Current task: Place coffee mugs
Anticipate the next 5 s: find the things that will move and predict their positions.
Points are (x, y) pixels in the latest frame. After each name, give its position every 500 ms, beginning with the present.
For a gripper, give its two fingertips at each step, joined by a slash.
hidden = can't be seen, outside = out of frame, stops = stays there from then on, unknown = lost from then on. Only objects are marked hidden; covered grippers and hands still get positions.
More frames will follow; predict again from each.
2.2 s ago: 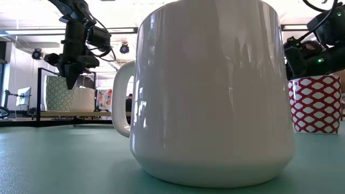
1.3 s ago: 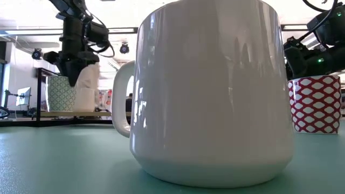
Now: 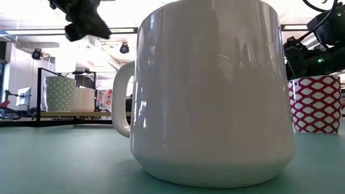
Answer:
robot's left gripper: (111, 38)/(112, 34) (118, 13)/(117, 6) (134, 1)/outside (132, 15)/(132, 8) (132, 15)/(132, 9) (129, 20)/(129, 14) (126, 18)/(126, 12) (119, 19)/(119, 13) (116, 22)/(116, 16) stops
robot's right gripper: (258, 85)/(259, 87) (257, 84)/(258, 86) (254, 75)/(256, 80) (251, 54)/(253, 60) (247, 64)/(250, 67) (233, 72)/(233, 71) (211, 83)/(211, 81) (195, 91)/(194, 91) (189, 82)/(190, 85) (189, 92)/(190, 94) (187, 91)/(187, 91)

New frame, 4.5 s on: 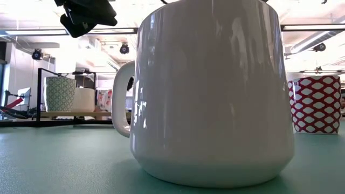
blue and white geometric patterned mug: hidden hidden hidden (148, 91) (141, 102) (136, 104) (130, 106) (127, 107) stops
robot's left gripper: (116, 22)/(116, 16) (116, 21)/(115, 15) (112, 22)/(111, 16) (105, 27)/(104, 22) (100, 33)/(100, 29) (100, 34)/(99, 29) (98, 33)/(97, 28) (95, 31)/(94, 25) (99, 28)/(98, 23) stops
robot's right gripper: (189, 92)/(190, 94) (187, 91)/(187, 91) (167, 59)/(167, 60) (145, 72)/(145, 72) (137, 93)/(138, 93) (135, 93)/(136, 94) (141, 68)/(143, 70) (188, 67)/(187, 68) (196, 89)/(196, 89) (195, 102)/(194, 101) (198, 102)/(198, 102)

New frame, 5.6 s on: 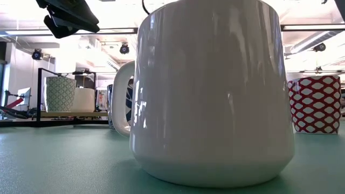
large glossy white mug: (208, 93) (208, 93) (208, 93) (208, 93) (208, 93) (208, 93) (208, 93) (208, 93) (205, 92) (197, 90) (189, 89)
robot's left gripper: (98, 29)/(98, 23) (97, 31)/(96, 26) (94, 32)/(93, 27) (89, 37)/(88, 31) (90, 38)/(88, 32) (90, 38)/(88, 32) (89, 37)/(87, 32) (83, 37)/(81, 31) (75, 43)/(71, 37) (72, 44)/(69, 38) (71, 44)/(68, 38)
robot's right gripper: (200, 91)/(200, 91) (185, 80)/(185, 80) (182, 84)/(182, 84) (178, 87)/(178, 87) (176, 88)/(176, 88) (175, 73)/(175, 73) (207, 62)/(207, 64) (213, 44)/(213, 44) (215, 54)/(218, 67) (206, 20)/(210, 40) (207, 54)/(212, 70)

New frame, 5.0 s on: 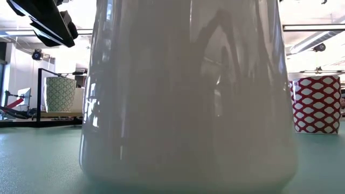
large glossy white mug: (189, 89) (174, 82) (141, 78) (150, 101) (151, 108) stops
blue and white geometric patterned mug: hidden hidden (127, 107) (127, 107) (127, 107) (127, 107) (127, 107) (126, 106) (121, 101) (113, 96) (104, 92)
robot's left gripper: (71, 44)/(68, 38) (70, 45)/(67, 39) (67, 49)/(64, 44) (68, 49)/(65, 44) (88, 49)/(86, 46) (107, 64)/(106, 63) (113, 82)/(111, 82) (113, 100)/(109, 102) (114, 94)/(113, 95) (111, 80)/(110, 80) (103, 88)/(102, 89)
robot's right gripper: (207, 54)/(212, 70) (197, 89)/(197, 90) (158, 91)/(158, 91) (162, 100)/(162, 100) (162, 89)/(165, 92) (176, 67)/(178, 71) (202, 79)/(202, 82) (209, 80)/(208, 81) (209, 79)/(208, 81) (212, 80)/(212, 82) (213, 82)/(212, 83)

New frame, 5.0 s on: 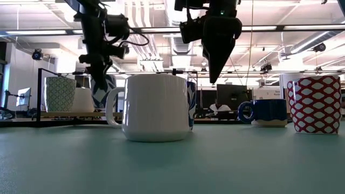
blue and white geometric patterned mug: (104, 92) (102, 94) (105, 96) (108, 97) (108, 98) (107, 98) (106, 98) stops
robot's left gripper: (103, 88)/(102, 89) (101, 90)/(100, 90) (106, 96)/(105, 97) (111, 93)/(110, 94) (111, 95)/(110, 95) (104, 97)/(104, 97) (104, 96)/(104, 96) (104, 91)/(104, 91) (104, 90)/(104, 90) (108, 78)/(109, 77) (120, 63)/(120, 60)
robot's right gripper: (213, 82)/(212, 83) (212, 83)/(212, 84) (211, 80)/(211, 81) (210, 80)/(210, 80) (210, 82)/(210, 83) (210, 83)/(210, 83) (210, 83)/(210, 83) (210, 83)/(210, 83) (211, 83)/(211, 83) (216, 82)/(215, 83) (230, 76)/(230, 77)

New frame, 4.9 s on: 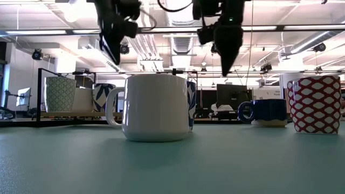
large glossy white mug: (151, 108) (151, 108) (151, 108) (152, 108) (153, 108) (153, 106) (149, 103) (144, 101) (118, 91) (86, 101) (75, 109)
robot's left gripper: (118, 65)/(118, 62) (129, 59)/(130, 55) (139, 74)/(142, 70) (143, 90)/(146, 86) (142, 93)/(145, 90) (142, 85)/(145, 81) (142, 97)/(145, 94) (142, 95)/(142, 94) (121, 77)/(121, 77) (91, 86)/(91, 86) (67, 99)/(67, 99)
robot's right gripper: (225, 75)/(225, 76) (246, 72)/(246, 74) (255, 77)/(253, 80) stops

